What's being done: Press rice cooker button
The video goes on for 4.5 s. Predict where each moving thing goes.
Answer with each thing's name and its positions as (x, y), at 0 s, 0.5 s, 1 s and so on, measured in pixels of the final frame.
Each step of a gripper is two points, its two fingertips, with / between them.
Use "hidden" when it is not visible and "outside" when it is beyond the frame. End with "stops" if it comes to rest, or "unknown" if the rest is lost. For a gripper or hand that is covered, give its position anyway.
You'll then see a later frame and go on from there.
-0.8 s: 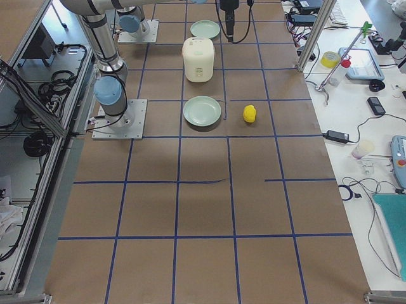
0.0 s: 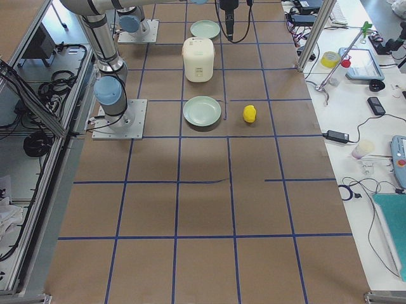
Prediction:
cream rice cooker: (199, 60) (199, 60) (199, 60) (199, 60) (199, 60) (199, 59) (199, 59) (199, 59) (198, 54) (198, 49)
black robot gripper: (229, 41)/(231, 41) (228, 41)/(230, 41) (226, 41)/(228, 41) (210, 44)/(212, 44) (202, 48)/(203, 48) (200, 50)/(202, 50) (203, 50)/(205, 50) (206, 51)/(208, 51) (216, 48)/(218, 48) (226, 45)/(228, 45)

